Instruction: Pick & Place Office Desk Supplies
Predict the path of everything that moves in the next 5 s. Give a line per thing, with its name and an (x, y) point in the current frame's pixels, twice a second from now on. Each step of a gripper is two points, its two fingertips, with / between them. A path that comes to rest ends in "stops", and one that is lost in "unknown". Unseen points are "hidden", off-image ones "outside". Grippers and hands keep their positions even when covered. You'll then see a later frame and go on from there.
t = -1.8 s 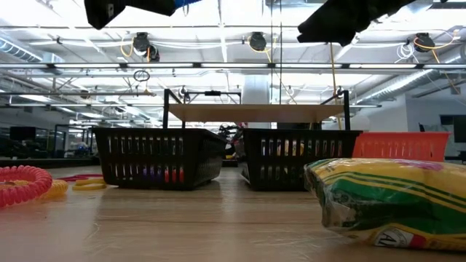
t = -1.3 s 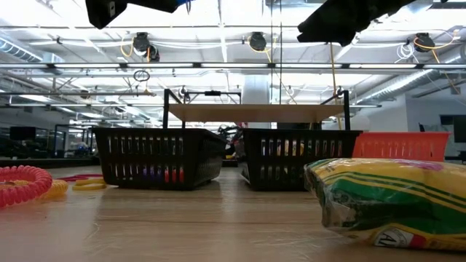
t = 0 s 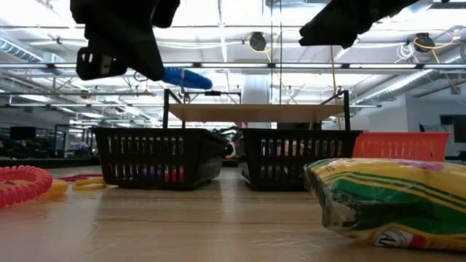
blue coil bracelet: (182, 77) (175, 106) (165, 172) stops
robot's left gripper: (160, 77)/(160, 77) (153, 104)/(153, 103) (169, 98)/(174, 88) (135, 90)/(141, 64) (76, 95)/(87, 84) (46, 119)/(59, 121) (71, 147)/(86, 153) (81, 163)/(89, 171) (97, 172)/(102, 177) (107, 175)/(107, 176) (104, 174)/(104, 174)

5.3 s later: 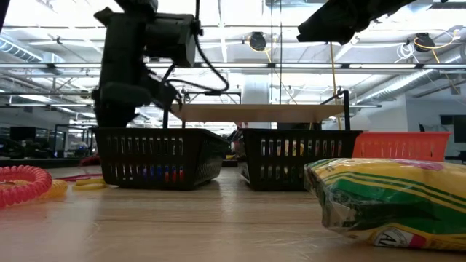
red rubber band: (86, 168) (91, 148) (148, 55) (218, 22) (240, 4) (252, 8) (264, 12) (280, 16) (296, 18) (298, 18) (307, 30)
robot's left gripper: (106, 156)/(106, 156) (108, 106)/(108, 106) (148, 40)/(148, 40) outside outside outside outside outside outside outside outside
robot's right gripper: (300, 29)/(299, 38) (300, 29)/(299, 38) (299, 28)/(299, 37) (294, 13)/(294, 23) outside/(296, 11) outside/(295, 2) outside/(286, 10) outside/(286, 7) (287, 5)/(286, 17) (288, 7)/(288, 7) (297, 5)/(297, 5)

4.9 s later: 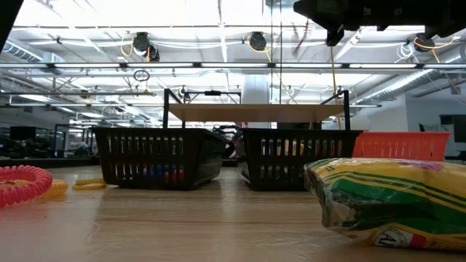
red rubber band: (301, 28) (330, 40) (358, 98) (354, 116) hidden hidden hidden hidden hidden hidden hidden
robot's left gripper: outside outside (230, 6)/outside (231, 6)/outside (231, 6)/(234, 0) outside outside (287, 56)/(293, 33) (321, 41)/(325, 10) (202, 88)/(199, 79) (184, 49)/(178, 37)
robot's right gripper: (295, 6)/(295, 6) (313, 14)/(313, 14) (335, 69)/(335, 69) (351, 102)/(351, 102) (354, 94)/(353, 106) (334, 45)/(325, 66) outside/(322, 10) outside outside/(342, 22) outside/(421, 69) outside

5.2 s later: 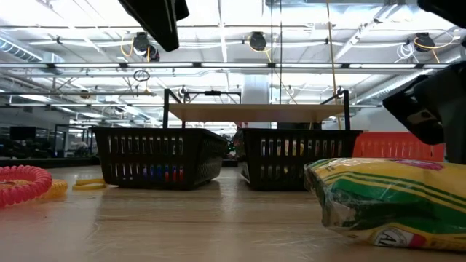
yellow and green packet: (393, 203) (391, 202) (387, 201) (378, 201) (377, 170) hidden (348, 7) (335, 14) (331, 16) (331, 15) (333, 10)
robot's left gripper: (175, 50)/(168, 39) (172, 54)/(166, 43) (172, 54)/(166, 43) (172, 54)/(166, 43) (172, 54)/(166, 43) (175, 56)/(169, 46) outside (283, 12)/outside (274, 39)/outside (289, 20)/outside outside
robot's right gripper: outside outside outside outside outside (417, 8)/(410, 14) (366, 27)/(362, 30) (364, 36)/(360, 38) (364, 35)/(360, 37) (365, 34)/(361, 36) (365, 24)/(361, 26)

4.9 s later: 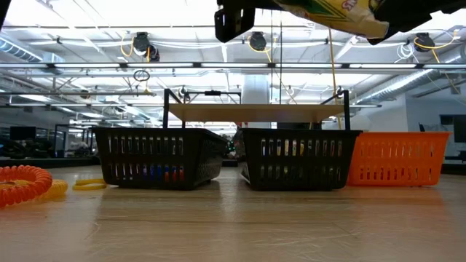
yellow and green packet: (333, 10) (333, 12) (295, 70) (269, 101) (270, 121) (277, 141) (280, 149) stops
robot's left gripper: (292, 3)/outside (293, 3)/(293, 1) (269, 48)/(269, 47) (248, 86)/(248, 86) (247, 83)/(249, 81) (244, 83)/(252, 68) (239, 63)/(245, 35) (117, 70)/(109, 38) (65, 77)/(57, 65) (1, 124)/outside outside
robot's right gripper: (365, 26)/(361, 29) (367, 21)/(361, 25) outside/(337, 20) outside/(339, 20) outside/(339, 20) outside/(340, 20) outside/(340, 21) outside/(341, 22) outside/(344, 29) stops

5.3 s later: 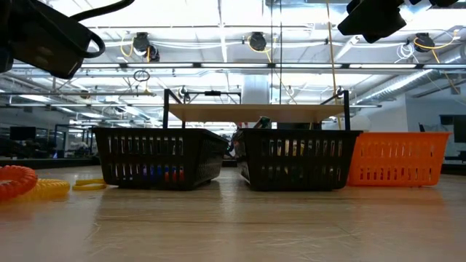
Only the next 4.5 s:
red-orange coil bracelet: (9, 183) (7, 149) (6, 115) (4, 81) hidden hidden hidden (170, 19) (181, 60) (191, 98)
robot's left gripper: outside outside outside outside outside outside outside (166, 33)/(166, 32) (186, 100)/(186, 99) (184, 103)/(184, 101)
robot's right gripper: outside/(342, 30) outside/(342, 30) outside/(342, 30) outside/(342, 30) outside/(342, 30) outside/(342, 30) outside/(342, 30) (377, 8)/(341, 39) stops

